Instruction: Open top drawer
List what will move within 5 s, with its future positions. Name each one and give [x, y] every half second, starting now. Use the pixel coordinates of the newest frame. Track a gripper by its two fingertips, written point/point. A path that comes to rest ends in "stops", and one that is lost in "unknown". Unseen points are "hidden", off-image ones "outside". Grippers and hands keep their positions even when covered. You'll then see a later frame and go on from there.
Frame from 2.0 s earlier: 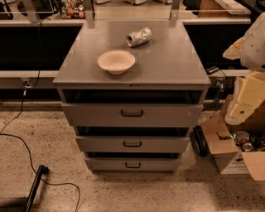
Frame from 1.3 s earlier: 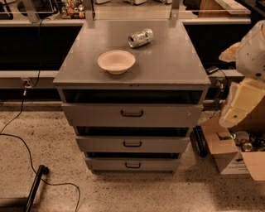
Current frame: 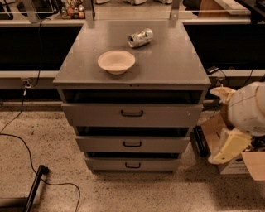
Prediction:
robot gripper with yellow fingers: [211, 91]/[210, 161] [202, 97]/[202, 164] [195, 101]/[199, 168] [187, 104]/[194, 164] [182, 103]/[188, 157] [177, 100]/[184, 150] [173, 98]/[179, 142] [173, 97]/[178, 140] [173, 95]/[178, 137] [173, 100]/[175, 130] [173, 104]/[174, 129]

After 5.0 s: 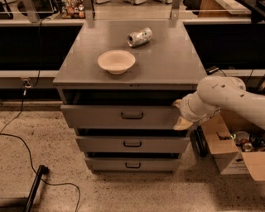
grey drawer with black handle: [132, 110] [132, 114] [132, 116] [132, 116] [132, 116] [132, 116] [132, 116] [132, 117] [132, 118] [132, 120] [132, 123]
robot gripper with yellow fingers: [173, 104]/[174, 129] [176, 111]/[179, 134] [183, 116]/[186, 142] [183, 110]/[189, 147] [183, 104]/[191, 153] [178, 107]/[186, 152] [176, 114]/[183, 149] [176, 117]/[179, 139] [176, 121]/[178, 132] [177, 125]/[179, 137] [176, 127]/[182, 148]

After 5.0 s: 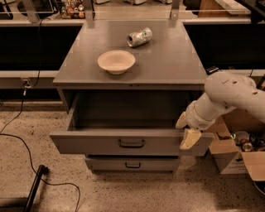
robot gripper with yellow fingers: [176, 127]/[182, 148] [176, 110]/[186, 153] [177, 104]/[187, 150] [176, 102]/[185, 140] [177, 109]/[182, 130] [176, 117]/[177, 122] [172, 118]/[173, 121] [167, 120]/[168, 122] [164, 124]/[165, 126] [161, 129]/[163, 131] [162, 135]/[164, 137]

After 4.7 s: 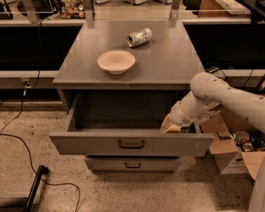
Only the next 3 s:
grey drawer with black handle: [132, 123] [132, 127] [132, 130] [132, 134] [132, 137] stops
robot gripper with yellow fingers: [161, 131]/[162, 133] [163, 137]/[164, 139] [166, 142]/[167, 145] [169, 148]/[170, 151] [172, 154]/[174, 157] [174, 142]/[175, 145] [176, 130]/[178, 133]

